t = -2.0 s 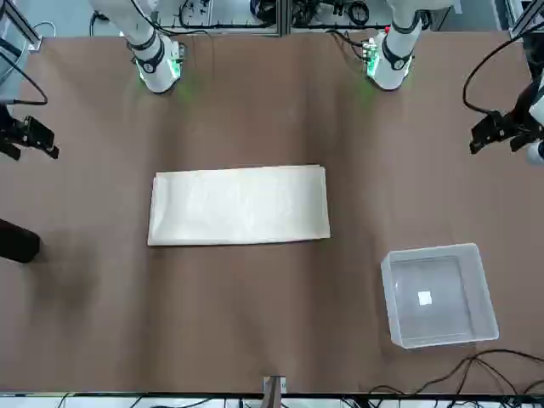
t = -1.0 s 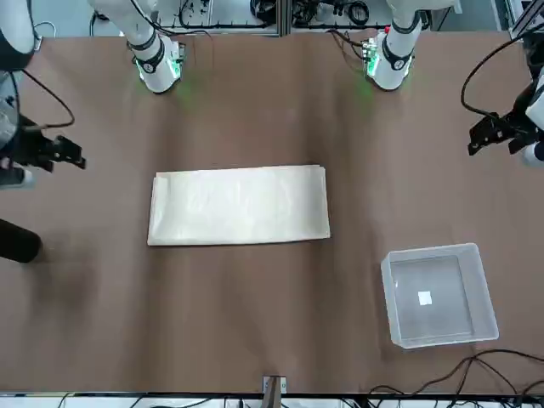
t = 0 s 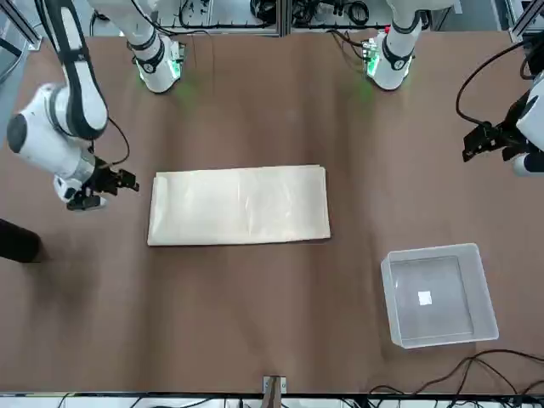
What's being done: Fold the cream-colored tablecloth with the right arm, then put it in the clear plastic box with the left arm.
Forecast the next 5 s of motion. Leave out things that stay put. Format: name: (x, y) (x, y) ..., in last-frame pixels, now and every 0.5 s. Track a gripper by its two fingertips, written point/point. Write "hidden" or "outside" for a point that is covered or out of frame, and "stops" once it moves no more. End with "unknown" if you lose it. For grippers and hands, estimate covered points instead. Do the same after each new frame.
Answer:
left gripper: (139, 184)/(137, 190) (151, 194)/(149, 200) (155, 199)/(154, 205) (158, 203)/(156, 208) (162, 205)/(159, 210) (162, 207)/(159, 211) (159, 209)/(158, 212) (159, 209)/(158, 212) (159, 212)/(158, 215) (156, 207)/(155, 210) (172, 183)/(171, 186)

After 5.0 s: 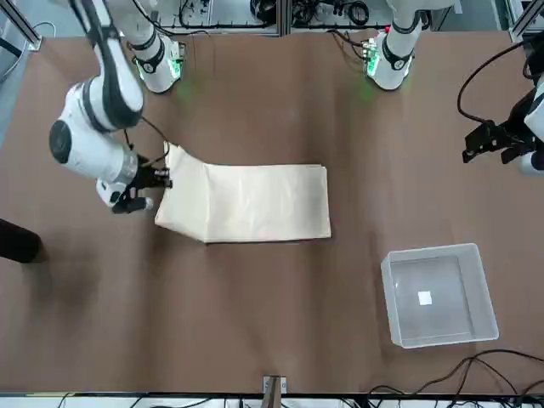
cream-colored tablecloth: (243, 200) (246, 191) (254, 189) (265, 192) (273, 193) (281, 194) (283, 197) (284, 199) (284, 200) stops
left gripper: (172, 183)/(171, 186) (185, 161)/(184, 164) (205, 151)/(204, 155) (232, 156)/(231, 159) (254, 161)/(253, 164) (282, 158)/(281, 161) (294, 167)/(293, 170) (301, 175)/(299, 177) (306, 178)/(304, 180) (312, 182)/(307, 181) (299, 189)/(294, 189)
right gripper: (463, 154)/(465, 162) (463, 154)/(465, 162) (463, 154)/(465, 162) (464, 154)/(466, 162) (464, 154)/(466, 162) (464, 155)/(466, 163) (464, 155)/(466, 163) (464, 155)/(466, 163) (464, 155)/(466, 163) (464, 155)/(466, 163) (430, 167)/(432, 176)

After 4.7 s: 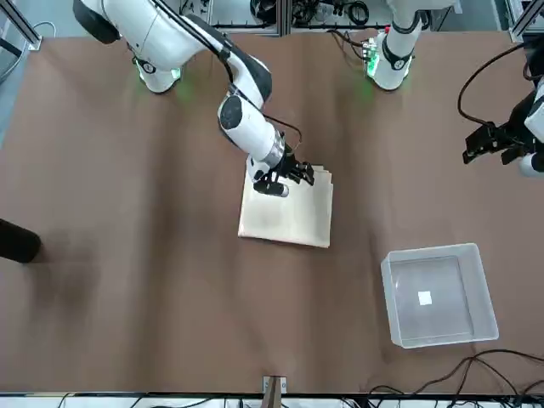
left gripper: (313, 183)/(308, 182) (290, 193)/(285, 193) (267, 202)/(263, 205) (190, 204)/(186, 210) (112, 194)/(109, 201) (78, 179)/(75, 187) (73, 174)/(70, 182) (73, 170)/(69, 178) stops
right gripper: (463, 155)/(466, 163) (408, 176)/(409, 185) (352, 196)/(352, 207) (338, 217)/(337, 225) (324, 226)/(324, 233) (321, 211)/(321, 218) (318, 209)/(319, 215) (316, 209)/(316, 215) (312, 211)/(314, 216) (314, 215)/(314, 219) (318, 213)/(319, 217)

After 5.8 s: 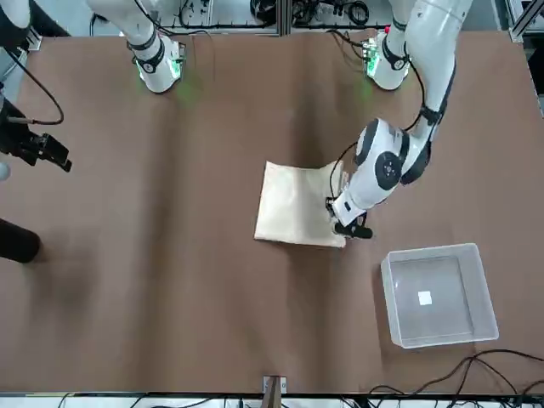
cream-colored tablecloth: (303, 205) (307, 207) (304, 208) (299, 201) (295, 200) (286, 194) (281, 191) (278, 189) stops
right gripper: (326, 204)/(327, 207) (323, 207)/(324, 210) (315, 196)/(316, 200) (302, 184)/(303, 187) (290, 184)/(291, 188) (280, 180)/(281, 184) (275, 179)/(276, 182) (271, 177)/(273, 181) (266, 173)/(271, 181) (259, 166)/(264, 175) (255, 159)/(261, 171)

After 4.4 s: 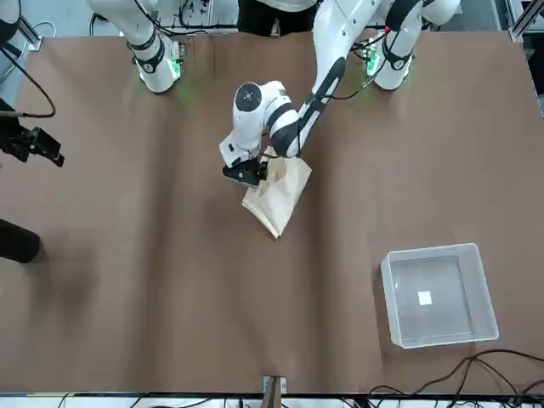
left gripper: (64, 158)/(60, 167) (64, 158)/(60, 167) (63, 158)/(60, 166) (62, 158)/(59, 166) (60, 156)/(57, 164) (40, 127)/(38, 135) (35, 121)/(31, 129) (48, 126)/(46, 133) stops
right gripper: (260, 167)/(265, 176) (256, 160)/(262, 172) (269, 171)/(275, 182) (277, 178)/(283, 187) (275, 178)/(280, 187) (266, 176)/(270, 186) (281, 190)/(282, 200) (294, 198)/(294, 207) (292, 196)/(292, 204) (286, 193)/(289, 200) (284, 191)/(286, 197)

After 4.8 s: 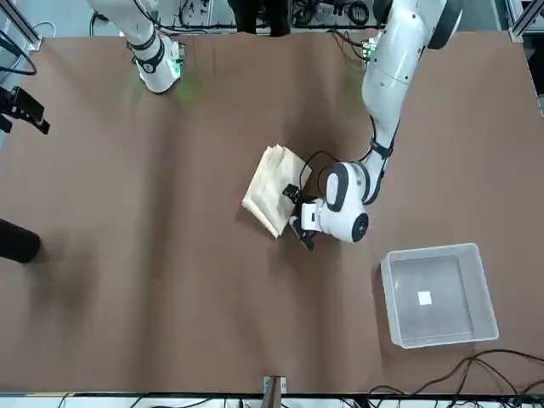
cream-colored tablecloth: (277, 189) (275, 187) (273, 186) (271, 184) (270, 186) (273, 186) (289, 177) (317, 172) (354, 182) (392, 195) (415, 203)
left gripper: (48, 125)/(46, 133) (49, 126)/(46, 134) (50, 126)/(47, 135) (50, 127)/(48, 135) (60, 134)/(57, 142) (66, 138)/(63, 146) stops
right gripper: (284, 190)/(286, 197) (283, 191)/(285, 197) (283, 192)/(284, 196) (282, 193)/(283, 196) (281, 194)/(282, 197) (283, 190)/(284, 193) (296, 180)/(297, 183) (325, 176)/(326, 179) (365, 183)/(365, 187) (406, 194)/(406, 197) (431, 200)/(431, 203)

